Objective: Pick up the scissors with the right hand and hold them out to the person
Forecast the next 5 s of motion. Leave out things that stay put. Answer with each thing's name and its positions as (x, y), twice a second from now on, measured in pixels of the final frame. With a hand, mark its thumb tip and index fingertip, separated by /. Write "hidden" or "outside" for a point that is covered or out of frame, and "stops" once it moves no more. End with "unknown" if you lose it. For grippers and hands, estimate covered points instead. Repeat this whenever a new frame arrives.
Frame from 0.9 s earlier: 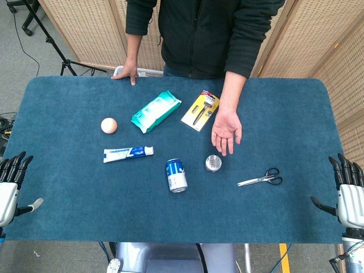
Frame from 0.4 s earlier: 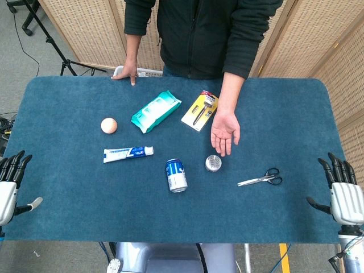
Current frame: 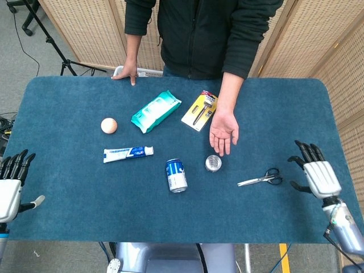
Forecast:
left robot hand: (44, 196)/(35, 154) (49, 193)/(42, 151) stops
right robot hand: (291, 182)/(288, 160) (274, 180)/(272, 161) (270, 180)/(268, 164) (269, 180)/(268, 165) (268, 180)/(268, 165) (268, 179)/(267, 165) (268, 179)/(267, 170) (268, 179)/(266, 173) stops

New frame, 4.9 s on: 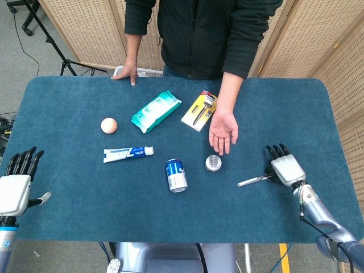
black-handled scissors: (263, 177) (263, 177) (263, 177) (263, 178) (268, 178) (267, 175) (257, 164) (231, 152) (211, 145) (205, 141) (208, 139)
right robot hand: (267, 178)/(264, 173) (267, 178)/(265, 173) (267, 178)/(265, 173) (268, 178)/(265, 173) (275, 179)/(273, 172) (278, 176)/(277, 167) (271, 166)/(270, 156) (247, 156)/(247, 145) (224, 150)/(225, 139) (217, 147)/(217, 135) (222, 146)/(223, 131)

